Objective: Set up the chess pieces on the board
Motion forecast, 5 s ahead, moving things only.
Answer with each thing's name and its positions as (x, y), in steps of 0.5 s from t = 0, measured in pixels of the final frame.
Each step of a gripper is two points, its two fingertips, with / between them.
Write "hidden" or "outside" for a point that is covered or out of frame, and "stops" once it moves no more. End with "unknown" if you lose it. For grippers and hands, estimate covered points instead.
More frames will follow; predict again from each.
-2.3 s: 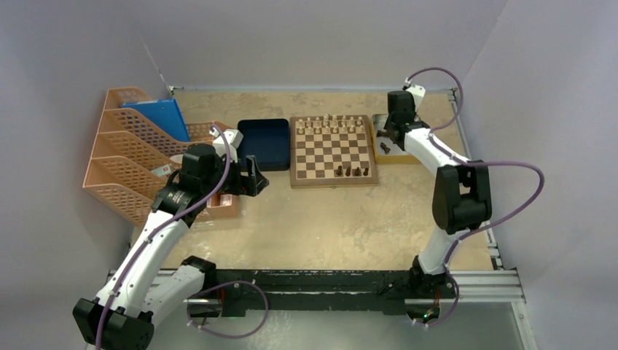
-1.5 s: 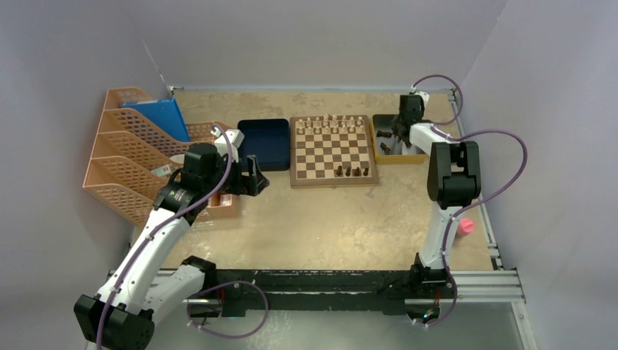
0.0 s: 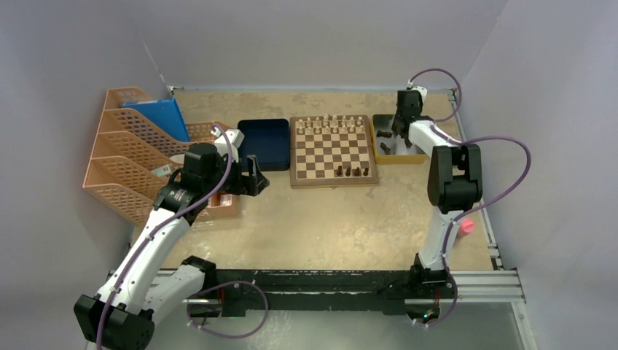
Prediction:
robot's right gripper: (401, 127)/(403, 128) (379, 118)/(382, 118) (361, 141)/(364, 142) (356, 150)/(358, 150) (362, 156)/(364, 156) (364, 160)/(367, 160) (364, 161)/(368, 161) (364, 160)/(368, 161) (364, 160)/(368, 160) (360, 153)/(369, 153) (373, 127)/(382, 129)

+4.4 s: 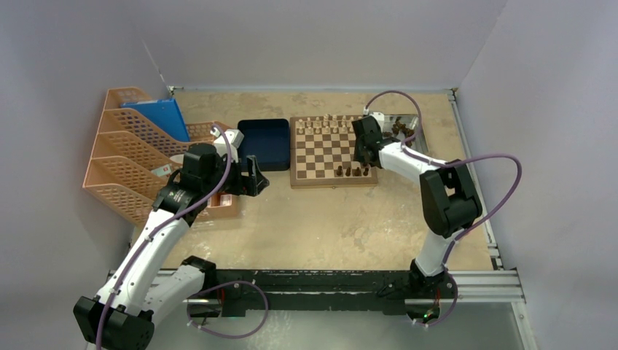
robot's right gripper: (361, 156)/(369, 156) (368, 130)/(377, 132) (396, 119)/(404, 122) (398, 126)/(405, 128) (398, 125)/(403, 126) (397, 129)/(400, 130) (399, 128)/(401, 129) (395, 111)/(398, 111) (356, 132)/(359, 133) (356, 147)/(358, 147) (355, 153)/(357, 153)

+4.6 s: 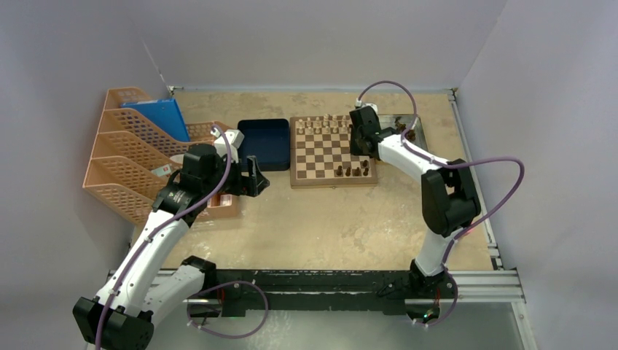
robot's right gripper: (356, 149)/(358, 150) (355, 156)/(357, 156) (353, 160)/(355, 160) (353, 160)/(356, 160) (354, 160)/(357, 160) (353, 161)/(357, 160) (354, 161)/(357, 161) (353, 162)/(358, 161) (356, 142)/(361, 142) (400, 113)/(406, 115) (405, 121)/(410, 122)

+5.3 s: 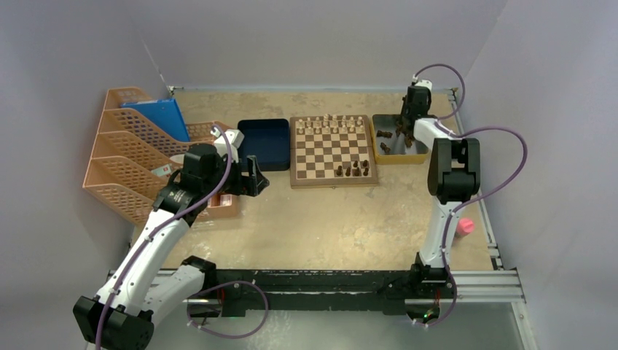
robot's right gripper: (406, 118)/(411, 119) (407, 119)/(412, 120) (406, 119)/(411, 120) (403, 125)/(408, 125) (405, 125)/(408, 126) (407, 117)/(409, 117) (389, 112)/(392, 113) (347, 118)/(350, 118) (339, 140)/(342, 140) (342, 151)/(346, 150) (344, 156)/(348, 155)

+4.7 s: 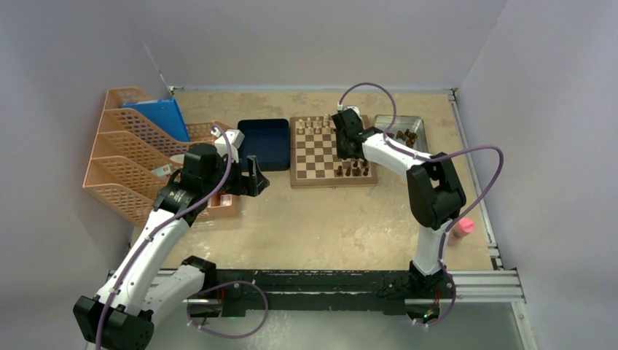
robot's right gripper: (343, 153)/(347, 153) (344, 158)/(348, 157) (345, 158)/(349, 157) (345, 158)/(349, 157) (345, 159)/(348, 159) (341, 153)/(347, 152) (357, 128)/(363, 128) (396, 113)/(402, 114) (408, 123)/(414, 124) (406, 122)/(412, 123) (405, 127)/(409, 128)

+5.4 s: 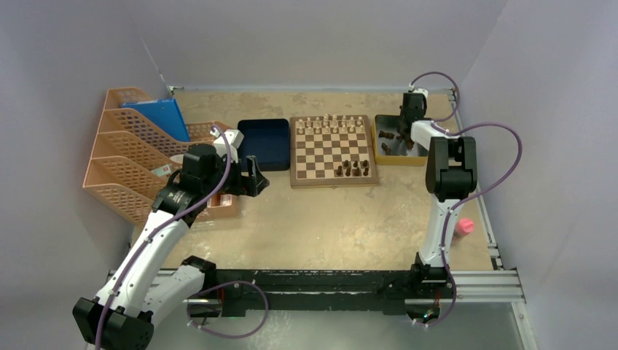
robot's right gripper: (406, 128)/(410, 129) (408, 128)/(410, 129) (401, 116)/(404, 116) (363, 118)/(366, 119) (336, 138)/(338, 138) (333, 151)/(336, 151) (335, 155)/(338, 154) (335, 156)/(338, 156) stops

